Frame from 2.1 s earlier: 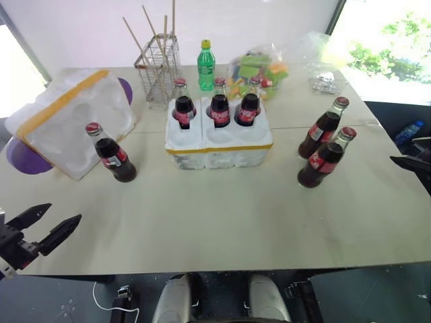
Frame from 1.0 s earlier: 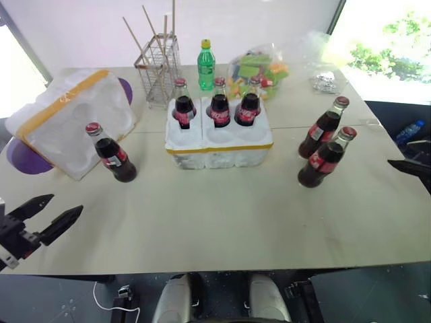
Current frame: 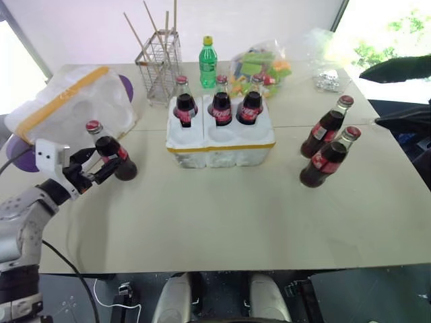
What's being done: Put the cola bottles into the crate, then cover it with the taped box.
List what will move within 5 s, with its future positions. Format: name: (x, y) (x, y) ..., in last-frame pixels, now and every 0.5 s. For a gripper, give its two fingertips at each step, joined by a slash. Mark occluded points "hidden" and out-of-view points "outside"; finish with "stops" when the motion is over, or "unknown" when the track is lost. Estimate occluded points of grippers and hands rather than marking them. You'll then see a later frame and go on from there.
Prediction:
glass cola bottle: (113, 152) (112, 148) (122, 75) (170, 95) (194, 125) (194, 126) (195, 126) (194, 126) (191, 126) (186, 126) (186, 126)
glass cola bottle: (328, 159) (329, 159) (334, 160) (336, 161) (336, 161) (337, 161) (337, 161) (336, 161) (338, 133) (303, 94) (238, 107)
glass cola bottle: (325, 129) (326, 129) (333, 130) (335, 131) (335, 131) (335, 131) (335, 131) (334, 131) (331, 129) (327, 128) (328, 127)
white foam box with yellow tape: (71, 118) (71, 117) (79, 113) (80, 112) (79, 111) (81, 110) (83, 110) (82, 110) (78, 112) (73, 114) (73, 114)
left gripper: (98, 147)/(123, 157) (105, 143)/(127, 152) (116, 75)/(137, 87) (168, 90)/(184, 106) (188, 111)/(203, 131) (174, 117)/(185, 146) (185, 128)/(190, 159) (199, 131)/(207, 161) (199, 131)/(209, 162) (195, 128)/(207, 157) (193, 124)/(206, 151)
right gripper: (374, 121)/(359, 76) (356, 118)/(342, 75) (336, 131)/(335, 94) (327, 129)/(334, 97) (322, 127)/(333, 97) (348, 151)/(362, 120) (349, 172)/(371, 153) (323, 169)/(352, 163) (313, 135)/(340, 128) (276, 100)/(302, 93) (215, 112)/(241, 104)

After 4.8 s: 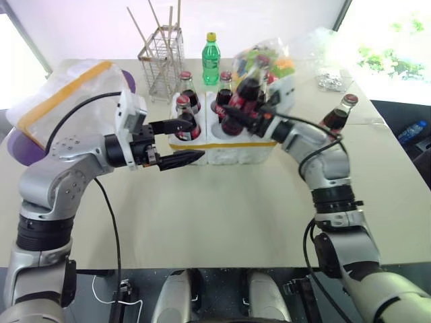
glass cola bottle: (245, 99) (227, 119) (226, 123) (226, 123) (226, 124) (224, 124) (227, 124) (224, 124) (224, 124) (222, 123) (219, 123)
glass cola bottle: (329, 128) (325, 127) (328, 127) (329, 128) (321, 111) (304, 83) (270, 100) (263, 113) (256, 123) (254, 123) (252, 123)
left gripper: (193, 124)/(205, 152) (193, 123)/(206, 150) (195, 121)/(208, 149) (201, 117)/(214, 144) (202, 117)/(215, 144) (201, 118)/(214, 145) (199, 118)/(213, 145) (195, 121)/(209, 147) (182, 118)/(199, 145) outside outside
right gripper: (222, 106)/(246, 98) (206, 121)/(232, 112) (287, 131)/(315, 122) (320, 130)/(347, 125) (304, 113)/(329, 107) (279, 85)/(306, 79) (246, 107)/(271, 100) (241, 122)/(267, 113) (239, 124)/(265, 112) (266, 118)/(282, 93) (294, 112)/(299, 73)

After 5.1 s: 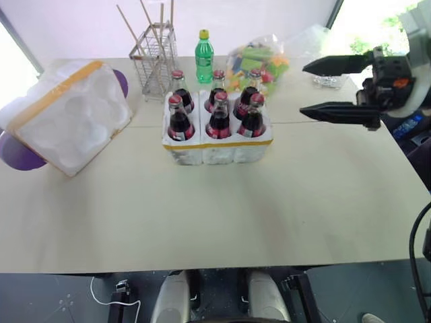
glass cola bottle: (181, 125) (181, 125) (181, 124) (181, 124) (182, 123) (185, 122) (191, 122) (191, 122) (189, 122) (188, 122) (195, 122)
glass cola bottle: (219, 123) (219, 123) (219, 122) (220, 122) (221, 121) (223, 121) (228, 122) (228, 122) hidden hidden hidden
glass cola bottle: (252, 122) (254, 121) (253, 121) (254, 120) (255, 120) (257, 120) (262, 121) (261, 121) hidden hidden hidden
white foam box with yellow tape: (65, 114) (65, 111) (64, 106) (67, 104) (103, 46) (178, 7) (232, 61) (232, 91) (232, 93) (230, 94) (239, 95)
left gripper: outside outside outside (17, 122)/(31, 141) (49, 64)/(68, 82) (88, 0)/(111, 17) (151, 51)/(159, 68) (162, 77)/(168, 94) (147, 78)/(156, 108) (134, 26)/(146, 73) (182, 13)/(210, 42)
right gripper: (299, 110)/(302, 69) (298, 111)/(303, 69) (297, 113)/(302, 71) (295, 114)/(302, 73) (298, 112)/(307, 76) (302, 107)/(315, 75) (304, 106)/(319, 76) (305, 112)/(320, 83) (307, 137)/(322, 113) (306, 135)/(322, 112) (309, 137)/(327, 118)

